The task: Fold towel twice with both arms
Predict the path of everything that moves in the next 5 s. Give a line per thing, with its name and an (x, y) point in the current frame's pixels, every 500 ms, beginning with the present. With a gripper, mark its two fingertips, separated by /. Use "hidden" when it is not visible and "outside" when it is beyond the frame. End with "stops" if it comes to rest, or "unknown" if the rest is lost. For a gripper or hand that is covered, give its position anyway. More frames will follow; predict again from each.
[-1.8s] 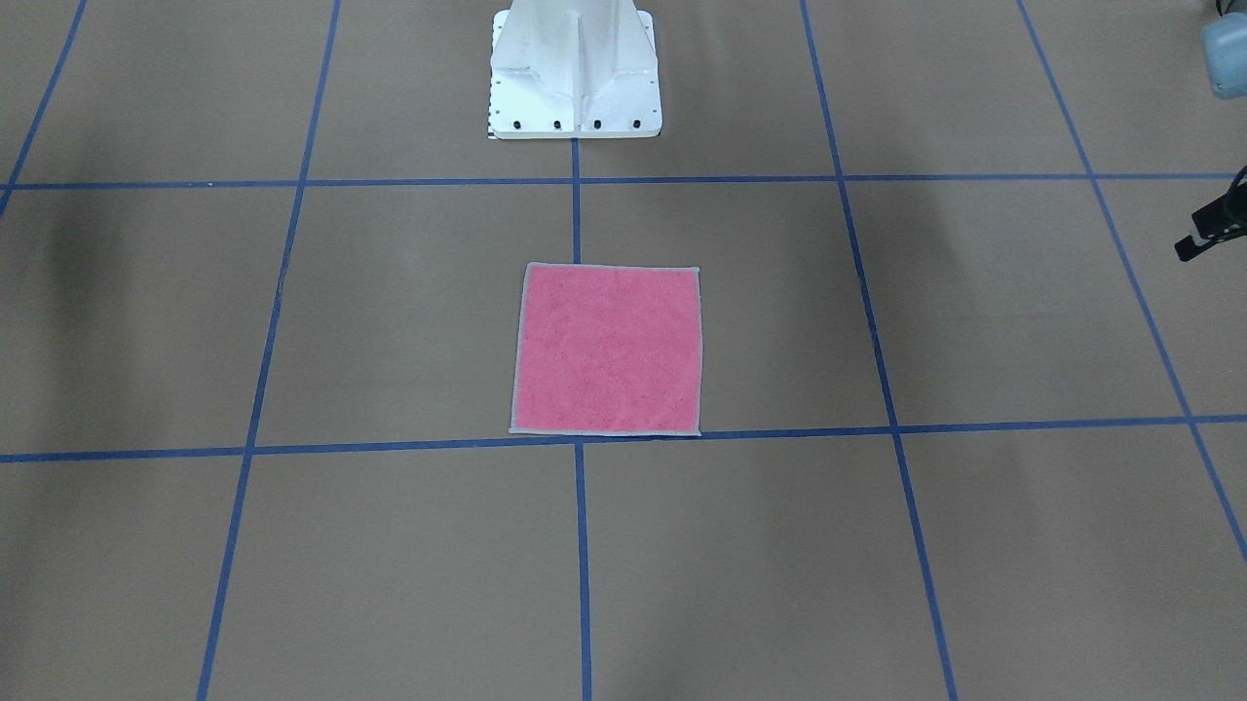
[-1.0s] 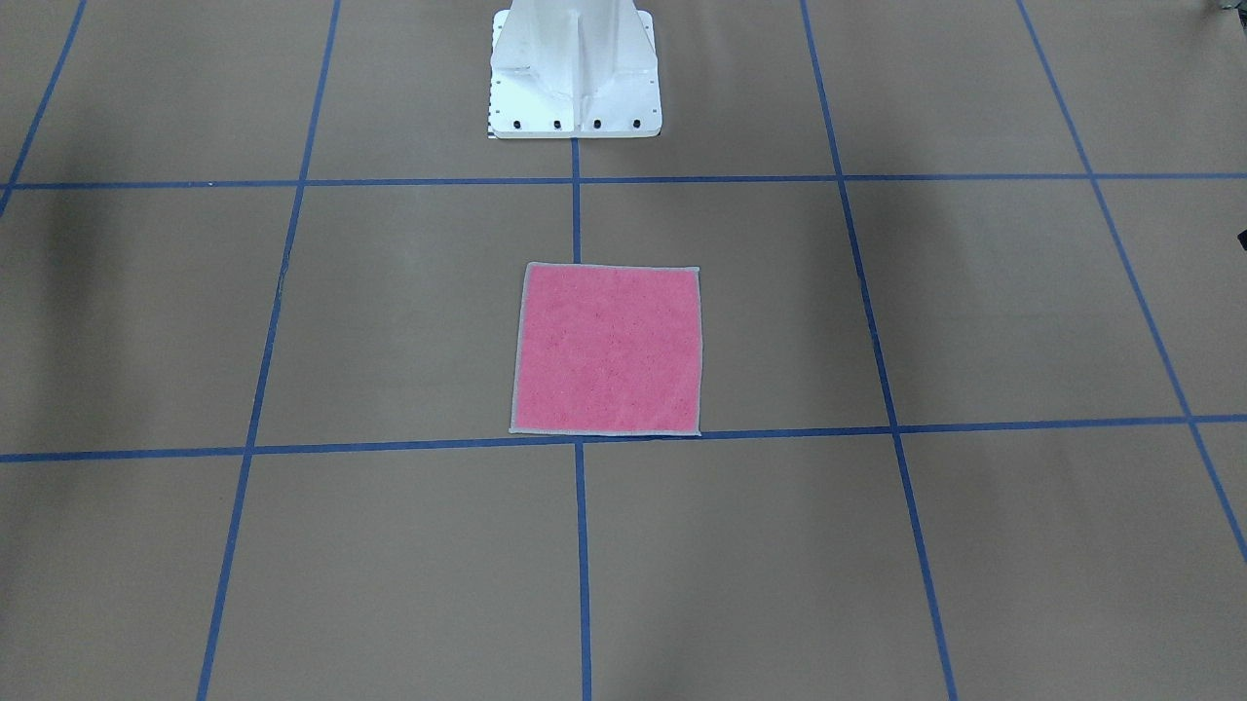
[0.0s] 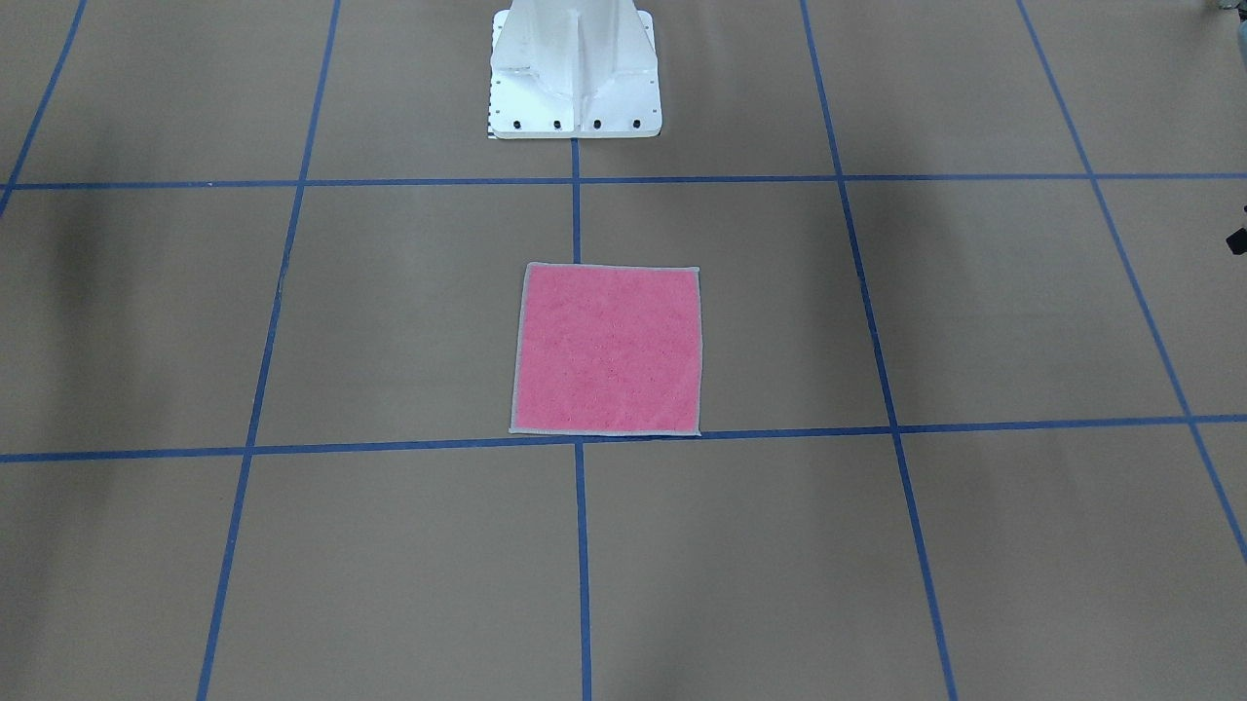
robot's right gripper: outside (75, 290)/(0, 294) (270, 276)/(207, 277) (462, 250)/(405, 243) (547, 255)/(497, 236) (556, 271)/(514, 246) (563, 280)/(529, 257) (557, 286)/(525, 264) (549, 286)/(523, 268) (542, 283)/(528, 272) (537, 276)/(526, 268)

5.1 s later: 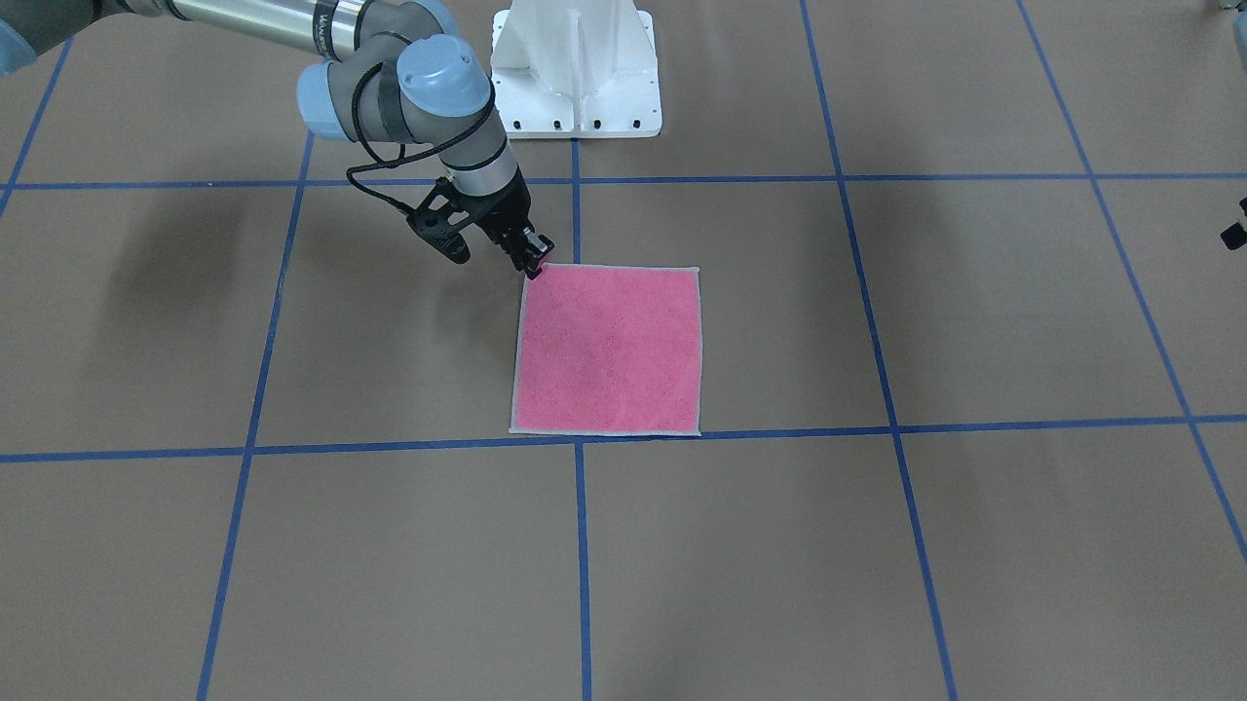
pink and grey towel: (608, 350) (608, 350) (608, 350) (608, 350) (608, 350) (607, 350) (596, 342) (587, 336) stops
robot's left gripper: outside/(1226, 244) outside/(1226, 244) outside/(1226, 244) outside/(1226, 243) outside/(1226, 243) outside/(1224, 243) (1211, 261)/(1155, 265) (1017, 285)/(976, 300) (818, 261)/(781, 282) (709, 233)/(672, 249) (681, 238)/(644, 254)
robot's right gripper: (537, 275)/(526, 267) (542, 273)/(528, 263) (547, 273)/(525, 257) (544, 272)/(525, 259) (537, 266)/(535, 264) (537, 264)/(536, 264) (519, 257)/(518, 256) (503, 251)/(503, 250) stops

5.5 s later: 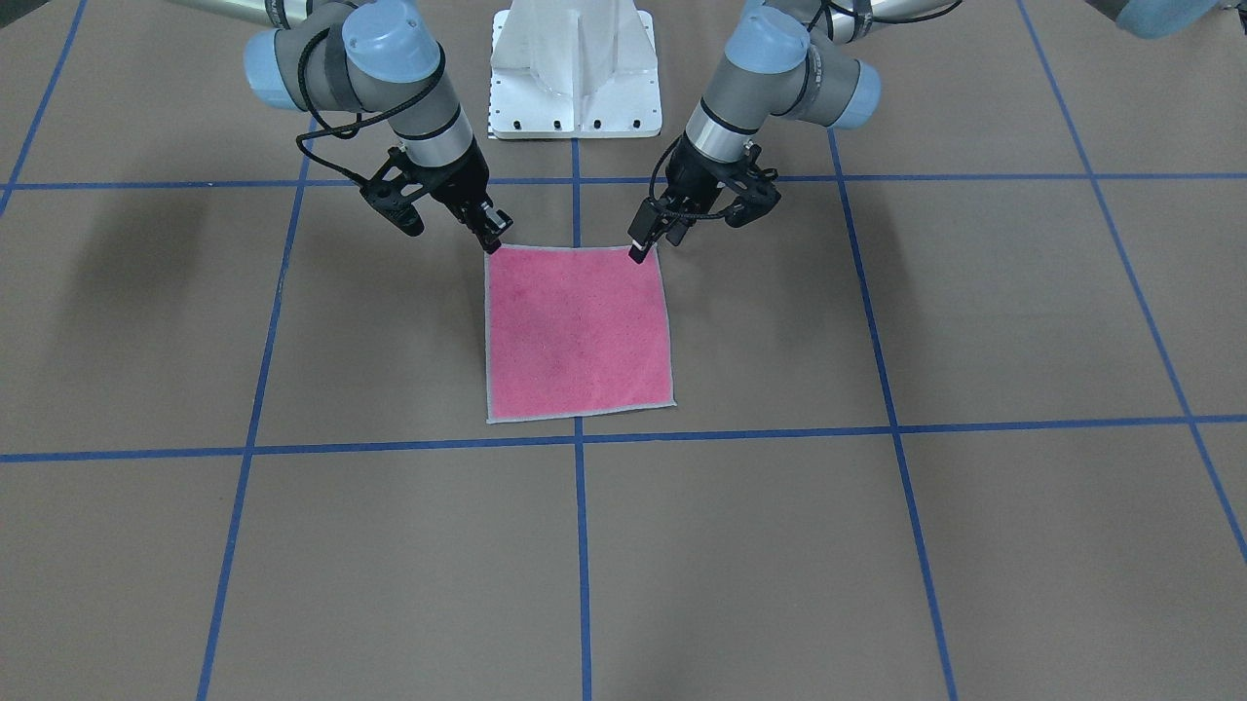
pink and grey towel: (579, 331) (579, 331) (579, 331) (578, 331) (577, 333) (576, 334) (575, 339) (577, 359) (578, 366) stops
robot's left gripper: (669, 244)/(635, 259) (664, 245)/(633, 258) (657, 246)/(632, 257) (644, 252)/(641, 253) (640, 249)/(640, 249) (628, 234)/(628, 234) (636, 261)/(636, 261) (641, 308)/(640, 308) (655, 335)/(655, 335) (658, 354)/(658, 354) (658, 363)/(657, 363)
robot's right gripper: (496, 248)/(495, 248) (495, 248)/(495, 248) (496, 248)/(495, 248) (495, 248)/(495, 248) (494, 249)/(494, 249) (488, 250)/(488, 250) (485, 288)/(485, 288) (488, 335)/(488, 335) (500, 358)/(500, 357) (504, 381)/(503, 381) (500, 389)/(499, 389)

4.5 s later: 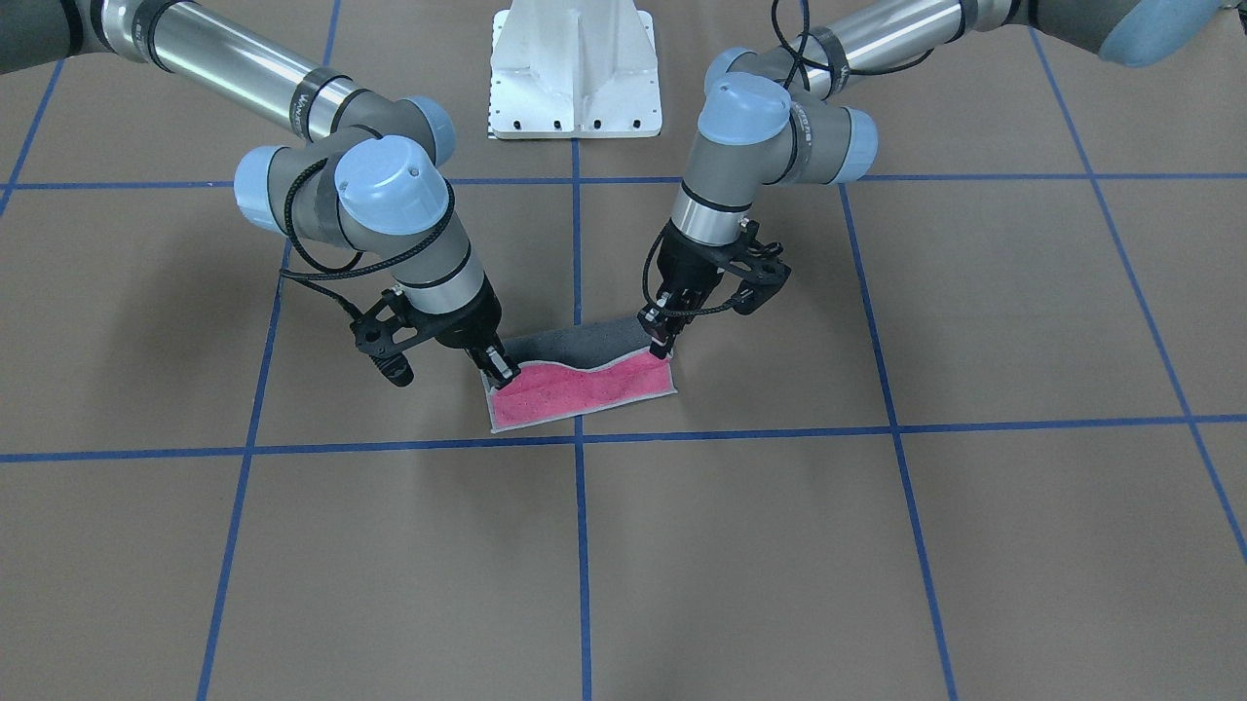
robot's left gripper: (658, 355)/(658, 355) (658, 363)/(657, 363) (671, 357)/(649, 374) (686, 351)/(647, 381) (686, 350)/(647, 380) (685, 349)/(647, 379) (683, 342)/(644, 372) (679, 338)/(641, 367) stops
robot's right gripper: (503, 383)/(503, 382) (500, 390)/(499, 389) (511, 406)/(488, 378) (512, 410)/(476, 363) (502, 373)/(468, 328) (503, 358)/(474, 321) (498, 364)/(472, 327) (494, 365)/(472, 334) (491, 360)/(481, 343) (492, 350)/(492, 349) (506, 314)/(506, 314)

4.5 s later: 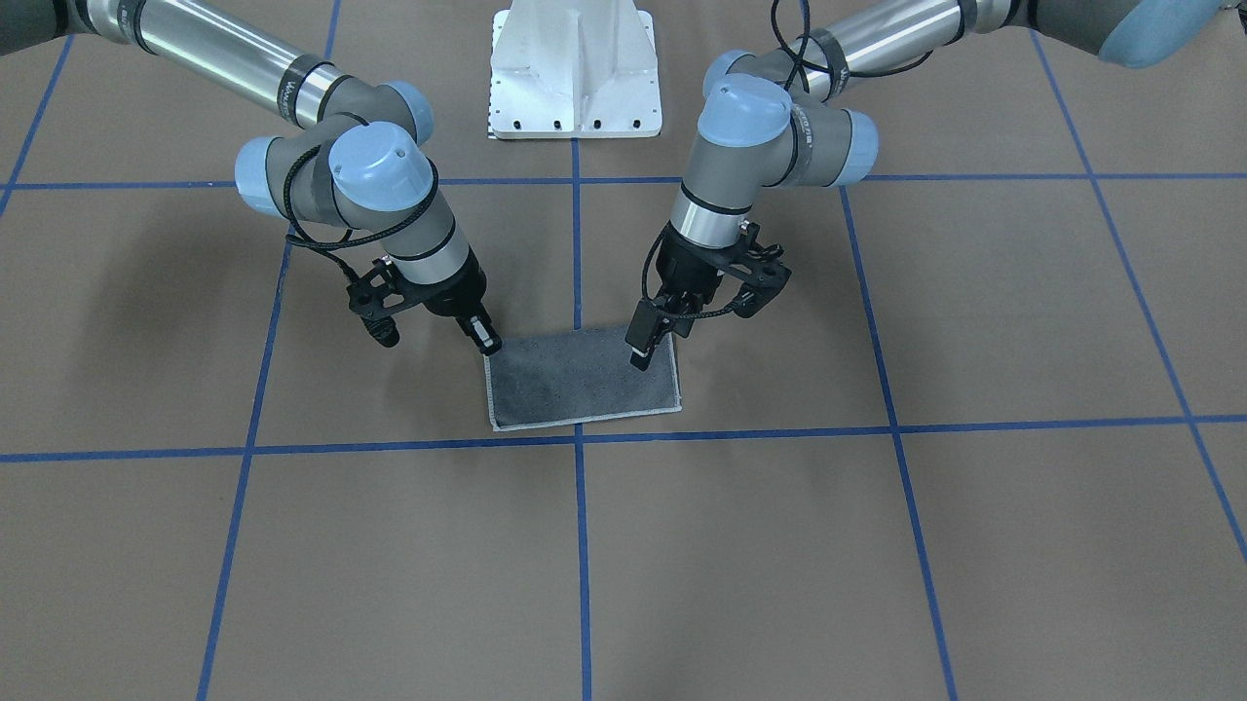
pink and grey towel: (583, 378) (584, 348) (586, 318) (590, 296) (594, 288) (594, 288) (594, 288) (594, 288) (596, 295) (599, 308) (601, 321)
robot's left gripper: (678, 336)/(639, 365) (675, 331)/(636, 360) (673, 326)/(634, 354) (674, 325)/(635, 354) (688, 322)/(650, 351) (680, 313)/(645, 337) (679, 309)/(649, 329) (672, 315)/(652, 327) (661, 322)/(660, 323) (657, 326)/(657, 326) (644, 369)/(644, 369)
robot's right gripper: (494, 349)/(493, 348) (507, 308)/(507, 307) (541, 245)/(540, 244) (573, 211)/(573, 210) (581, 216)/(566, 194) (570, 237)/(541, 190) (567, 242)/(538, 195) (567, 241)/(538, 194) (559, 241)/(530, 193) (551, 245)/(523, 196) (544, 247)/(516, 197)

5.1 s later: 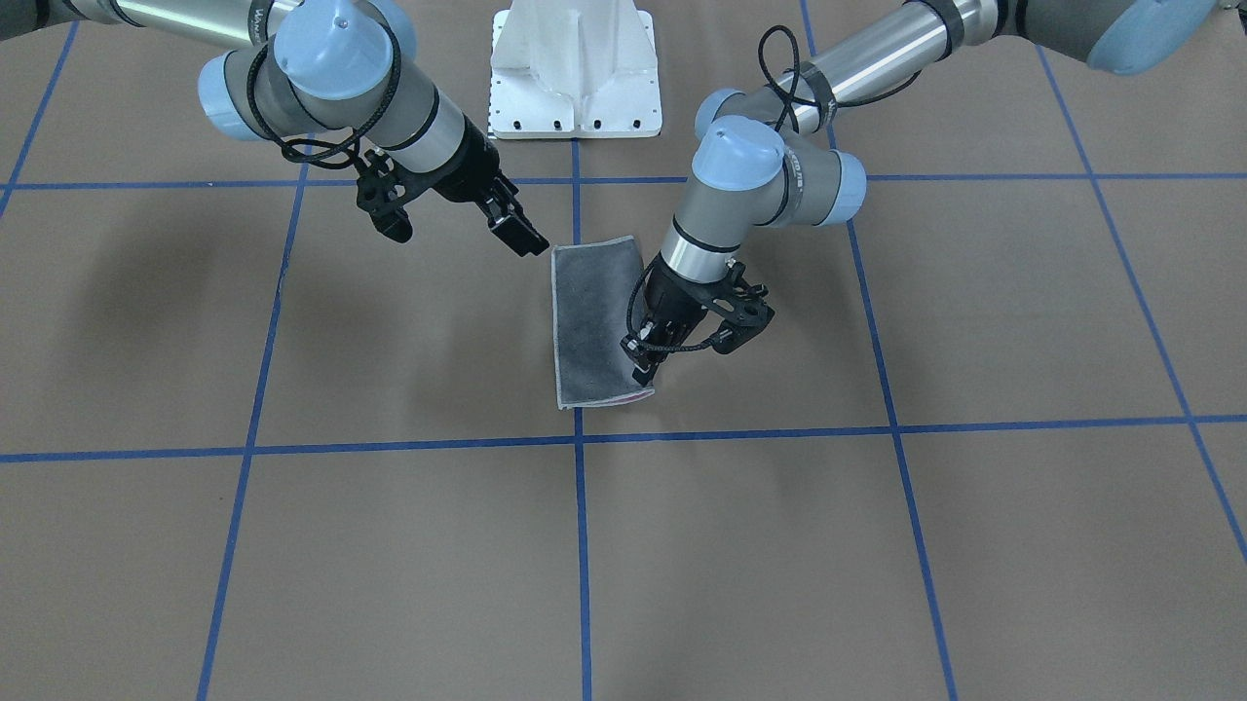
robot's left gripper: (641, 380)/(641, 381) (640, 403)/(639, 403) (665, 388)/(630, 407) (707, 317)/(668, 339) (677, 281)/(642, 301) (658, 271)/(632, 286) (648, 270)/(630, 280) (644, 266)/(628, 275) (634, 270)/(634, 271) (626, 255)/(625, 255) (622, 265)/(622, 266)
robot's right gripper: (543, 248)/(515, 197) (541, 250)/(514, 199) (540, 253)/(513, 202) (533, 262)/(508, 210) (524, 279)/(501, 228) (517, 286)/(495, 235) (504, 296)/(484, 243) (503, 297)/(483, 244) stops

